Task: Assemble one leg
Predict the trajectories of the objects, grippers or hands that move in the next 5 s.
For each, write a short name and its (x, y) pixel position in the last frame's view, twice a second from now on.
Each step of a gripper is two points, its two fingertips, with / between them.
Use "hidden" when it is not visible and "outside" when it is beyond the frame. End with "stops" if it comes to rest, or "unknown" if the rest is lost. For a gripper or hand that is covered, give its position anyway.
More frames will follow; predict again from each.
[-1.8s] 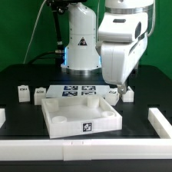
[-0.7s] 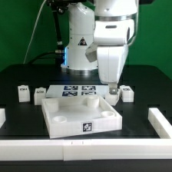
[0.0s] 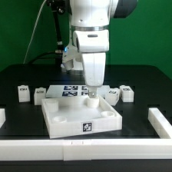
white square tabletop: (80, 115) (80, 115) (80, 116) (80, 116) (86, 118) (95, 119) (104, 121) (117, 125) (123, 127) stops
gripper: (92, 96)/(89, 86) (85, 101)/(81, 92) (82, 108)/(77, 98) (80, 106)/(78, 102) (79, 104)/(79, 103) (87, 105)/(87, 104) (106, 108)/(106, 107) (120, 114)/(120, 112) (122, 115)/(122, 114) (124, 120)/(119, 109) (124, 120)/(119, 109)

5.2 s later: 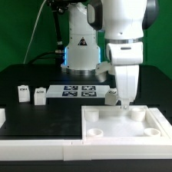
white table leg with tags: (112, 96) (112, 96) (112, 96) (112, 96) (112, 96) (112, 96) (112, 96) (111, 96) (109, 96) (107, 95) (106, 95)
gripper: (125, 110)/(123, 100) (124, 98)/(125, 89) (121, 95)/(136, 89) (122, 93)/(143, 90) (120, 90)/(141, 87) (121, 88)/(142, 85) (122, 90)/(143, 87) (122, 92)/(143, 88) (121, 97)/(142, 94) (117, 96)/(137, 93) (122, 94)/(132, 93)

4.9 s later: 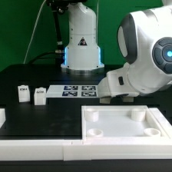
white table leg with tags: (127, 94) (128, 93) (132, 84) (136, 81) (133, 80) (137, 71) (144, 77) (144, 81) (152, 85) (158, 91) (158, 99)
gripper: (118, 95)/(135, 92) (122, 94)/(131, 93) (126, 85)/(135, 84) (129, 80)/(139, 78) (127, 81)/(136, 80) (131, 72)/(141, 71) (139, 80)/(150, 78) (139, 82)/(151, 80) (146, 84)/(158, 82) (153, 92)/(165, 91) (150, 101)/(162, 100)

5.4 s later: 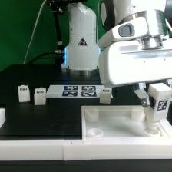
white table leg with tags: (158, 105) (157, 111) (156, 105) (154, 104) (153, 108) (153, 110) (153, 113) (152, 116) stops
gripper: (152, 106)/(164, 104) (151, 111)/(163, 109) (151, 109)/(163, 107) (148, 101)/(160, 99) (148, 107)/(159, 105) (148, 109)/(159, 107) (147, 114)/(159, 112) (146, 117)/(158, 115) (139, 118)/(165, 114) (140, 111)/(168, 106) (143, 106)/(170, 100)

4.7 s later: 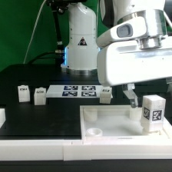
gripper: (141, 106)/(168, 100) (142, 105)/(170, 98) (142, 108)/(170, 100) (146, 107)/(166, 102) (149, 106)/(163, 103) (147, 106)/(163, 106) (153, 103)/(164, 107) (145, 103)/outside (143, 109)/outside (146, 109)/(167, 105) (147, 107)/(162, 107)

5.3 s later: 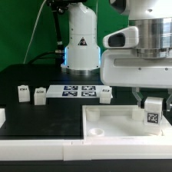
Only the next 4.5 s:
gripper: (147, 108)/(163, 109) (152, 107)/(164, 111) (144, 106)/outside (142, 110)/outside (141, 112)/(165, 107) (146, 109)/(161, 109) (152, 109)/(165, 112) (149, 107)/(170, 114) (144, 109)/outside (143, 112)/outside

